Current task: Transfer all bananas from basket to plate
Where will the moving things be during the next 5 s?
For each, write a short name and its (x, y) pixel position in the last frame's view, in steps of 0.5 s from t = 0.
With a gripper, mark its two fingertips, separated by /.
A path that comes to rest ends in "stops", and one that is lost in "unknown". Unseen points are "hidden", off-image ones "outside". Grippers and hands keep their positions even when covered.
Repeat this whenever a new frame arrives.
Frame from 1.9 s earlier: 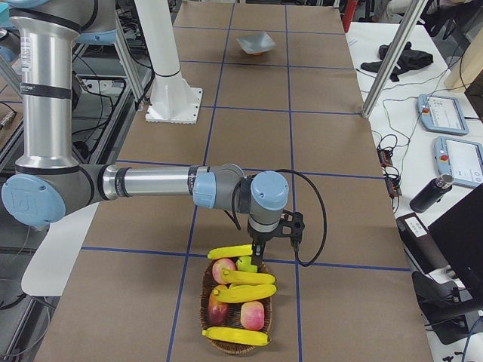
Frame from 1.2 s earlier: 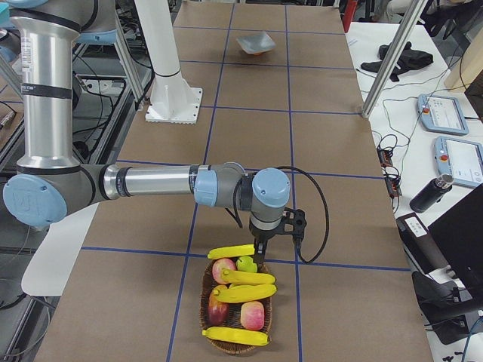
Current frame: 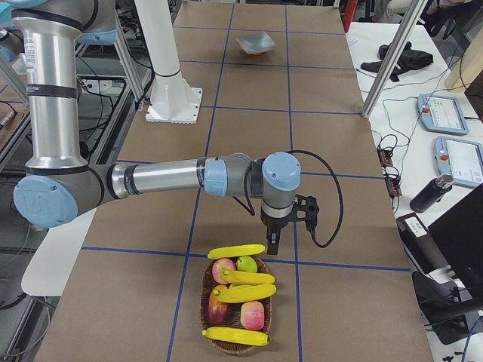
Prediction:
robot's right gripper: (273, 223)/(272, 250) (276, 214)/(275, 240) (275, 208)/(279, 233) (271, 213)/(277, 238) (266, 221)/(271, 245) (262, 224)/(267, 249) (259, 228)/(264, 252) (258, 231)/(263, 255) (258, 234)/(262, 255) (256, 236)/(260, 255) (256, 238)/(259, 255)

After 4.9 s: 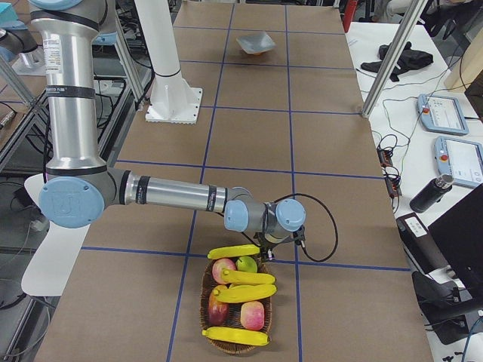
yellow banana: (236, 250) (236, 250) (236, 250) (237, 250) (244, 237) (253, 218) (263, 200) hidden hidden hidden hidden
robot's left gripper: outside outside outside outside outside outside outside outside/(283, 3) (292, 19)/(294, 23) (289, 38)/(295, 37) (271, 62)/(276, 59)
robot's right gripper: (256, 238)/(259, 255) (256, 240)/(259, 256) (256, 240)/(259, 255) (256, 243)/(258, 253) (264, 237)/(267, 246) (268, 228)/(270, 238) (281, 199)/(283, 208) (293, 157)/(294, 166) (294, 127)/(294, 134) (294, 109)/(293, 117) (285, 99)/(284, 107)

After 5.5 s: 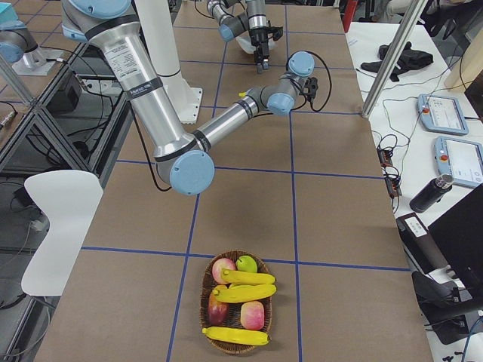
yellow banana: (259, 95) (258, 93) (257, 90) (256, 88) (256, 87) hidden hidden hidden hidden (267, 76) (271, 56)
robot's left gripper: (260, 72)/(265, 68) (260, 77)/(264, 73) (258, 83)/(264, 80) (255, 86)/(260, 84) (253, 90)/(258, 88) (254, 91)/(257, 89) (254, 92)/(257, 91) (255, 93)/(256, 92) (255, 93)/(257, 92) (265, 80)/(268, 80) (270, 55)/(274, 55)
robot's right gripper: (281, 96)/(280, 104) (279, 92)/(278, 100) (279, 88)/(278, 96) (279, 88)/(278, 95) (279, 87)/(278, 95) (279, 87)/(278, 94) (279, 87)/(278, 95) (280, 81)/(277, 99) (281, 80)/(278, 99) (291, 82)/(287, 102) (300, 90)/(296, 110)

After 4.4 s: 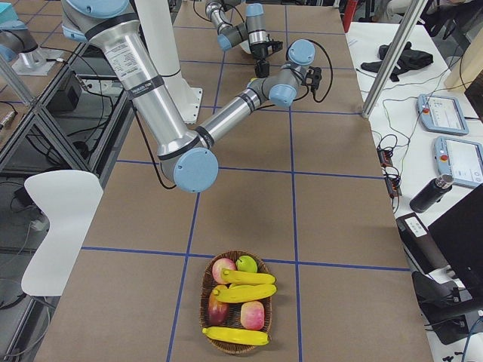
yellow banana: (266, 81) (270, 61) (274, 42) (272, 35) (270, 36) (268, 37) (265, 40) (263, 42) stops
robot's left gripper: (263, 86)/(265, 86) (270, 61)/(273, 61) (267, 43)/(270, 43) (264, 35)/(268, 36) (263, 37)/(266, 38) (260, 37)/(263, 39) (256, 37)/(259, 39) (255, 32)/(262, 36) (270, 17)/(276, 21) (282, 11)/(287, 16) (285, 11)/(290, 16)
robot's right gripper: (287, 81)/(284, 100) (298, 88)/(294, 108) (305, 96)/(300, 116) (306, 99)/(301, 118) (306, 100)/(302, 120) (306, 100)/(302, 120) (306, 100)/(302, 119) (307, 102)/(303, 121) (313, 123)/(312, 143) (315, 163)/(318, 184) (298, 205)/(303, 230)

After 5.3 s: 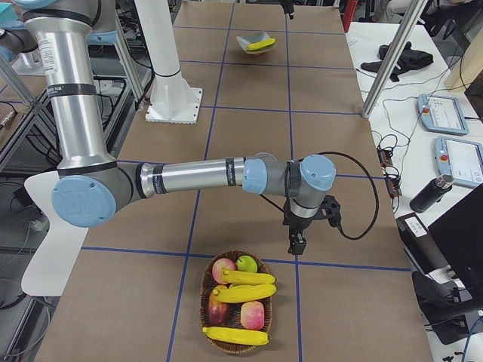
robot's right gripper: (286, 226)/(291, 252) (281, 258)/(287, 284) (275, 269)/(280, 297) (272, 270)/(276, 296) (270, 271)/(275, 294) (268, 274)/(273, 295) (268, 277)/(271, 294) (266, 279)/(269, 296) (262, 281)/(265, 298) (265, 282)/(267, 294) (268, 280)/(270, 291)

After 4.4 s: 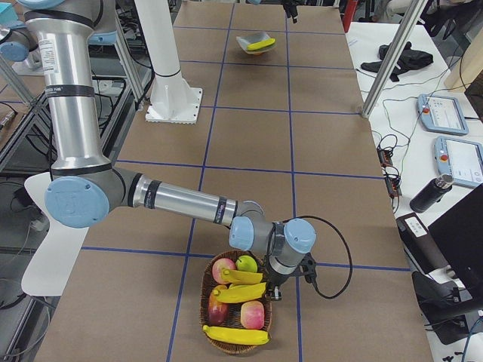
curved yellow banana: (242, 293) (243, 293) (243, 292) (251, 290) (275, 273) (291, 202) (297, 137) (280, 92) (270, 83) (263, 78) (259, 75)
robot's left gripper: (289, 15)/(295, 20) (289, 16)/(295, 20) (289, 16)/(295, 21) (289, 16)/(295, 21) (289, 20)/(294, 25) (295, 23)/(301, 27) (297, 35)/(300, 37) (287, 50)/(291, 49) (273, 59)/(280, 52) (261, 68)/(269, 59) (258, 72)/(265, 63)
robot's right gripper: (263, 282)/(265, 296) (268, 280)/(270, 291) (267, 281)/(269, 293) (270, 279)/(273, 292) (305, 263)/(309, 274) (329, 194)/(331, 204) (319, 128)/(319, 136) (297, 87)/(295, 96) (282, 75)/(280, 83) (279, 73)/(277, 81) (276, 71)/(275, 78)

